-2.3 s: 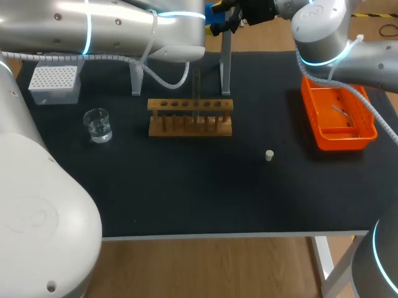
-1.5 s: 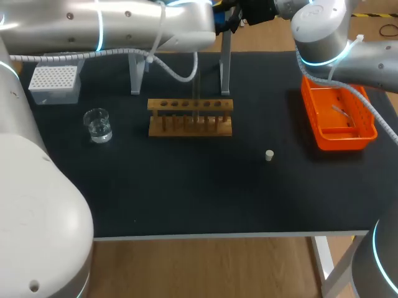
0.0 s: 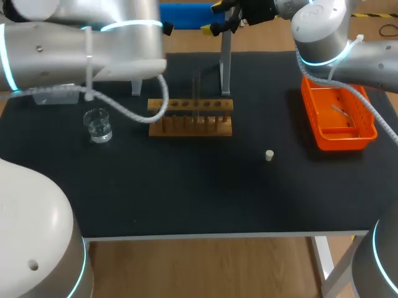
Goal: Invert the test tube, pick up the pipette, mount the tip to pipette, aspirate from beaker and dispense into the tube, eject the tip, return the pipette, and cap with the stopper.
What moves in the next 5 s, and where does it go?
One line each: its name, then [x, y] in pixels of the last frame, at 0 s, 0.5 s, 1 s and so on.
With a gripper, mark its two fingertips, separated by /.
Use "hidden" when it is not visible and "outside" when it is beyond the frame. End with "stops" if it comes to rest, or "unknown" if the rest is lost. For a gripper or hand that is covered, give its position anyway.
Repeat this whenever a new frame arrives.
robot's left gripper: [146, 14]/[171, 27] [152, 13]/[170, 32] [166, 28]/[176, 51] [182, 41]/[187, 64] [187, 53]/[191, 74] [189, 58]/[194, 79] [193, 61]/[200, 82] [197, 68]/[202, 90] [198, 67]/[203, 89] [198, 68]/[203, 90] [200, 72]/[205, 93]

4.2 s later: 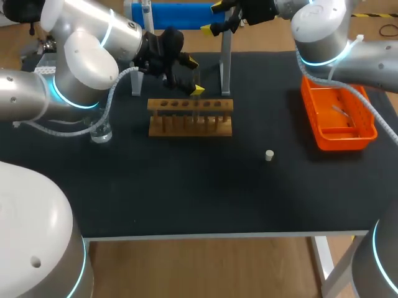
robot's left gripper: [198, 67]/[203, 89] [199, 69]/[204, 91] [202, 73]/[206, 94] [203, 75]/[207, 96] [205, 77]/[209, 98] stops
robot's right gripper: [200, 30]/[209, 12] [200, 30]/[209, 12] [201, 30]/[209, 12] [200, 30]/[209, 12] [200, 30]/[209, 12] [200, 30]/[209, 12] [209, 38]/[217, 20] [246, 73]/[255, 54] [276, 108]/[286, 87] [284, 141]/[295, 118] [282, 144]/[293, 120]

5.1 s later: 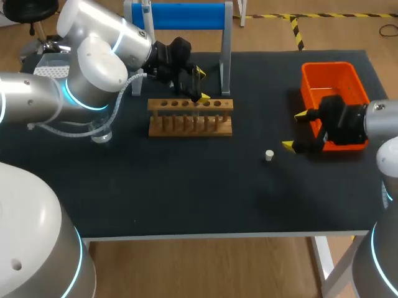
small white stopper: [269, 155] [269, 155] [269, 155] [269, 155] [269, 155] [269, 155] [269, 155] [269, 155] [269, 155] [269, 154] [265, 142]
robot's right gripper: [282, 144]/[293, 120] [281, 148]/[292, 125] [275, 159]/[286, 137] [268, 161]/[280, 139] [263, 161]/[273, 145] [261, 159]/[269, 146] [262, 157]/[268, 148] [262, 158]/[269, 149] [263, 158]/[268, 151] [263, 157]/[266, 152] [261, 150]/[263, 146]

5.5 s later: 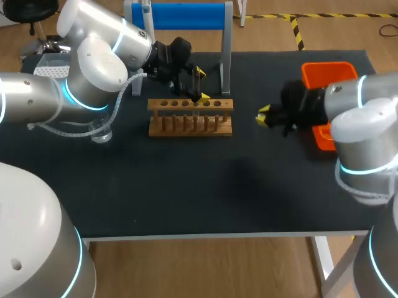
small white stopper: [262, 118] [263, 106] [264, 102] [258, 95] [239, 81] [226, 71] [220, 66] [215, 65] [206, 60] [201, 60] [199, 63]
robot's left gripper: [205, 77]/[209, 98] [205, 77]/[209, 98] [205, 77]/[209, 98] [205, 77]/[209, 98] [205, 77]/[209, 98] [205, 77]/[209, 98] [200, 77]/[205, 98] [197, 79]/[202, 99] stops
robot's right gripper: [256, 120]/[258, 116] [256, 106]/[258, 101] [259, 105]/[260, 101] [254, 100]/[255, 95] [233, 84]/[233, 79] [219, 71]/[219, 66] [214, 70]/[214, 65] [210, 68]/[210, 63] [202, 63]/[202, 58] [197, 63]/[197, 59] [194, 66]/[194, 61]

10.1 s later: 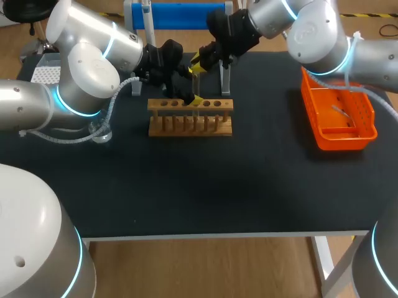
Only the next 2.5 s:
robot's right gripper: [191, 71]/[191, 66] [191, 74]/[191, 69] [198, 78]/[198, 56] [205, 67]/[204, 58] [198, 58]/[198, 58] [191, 59]/[191, 59]

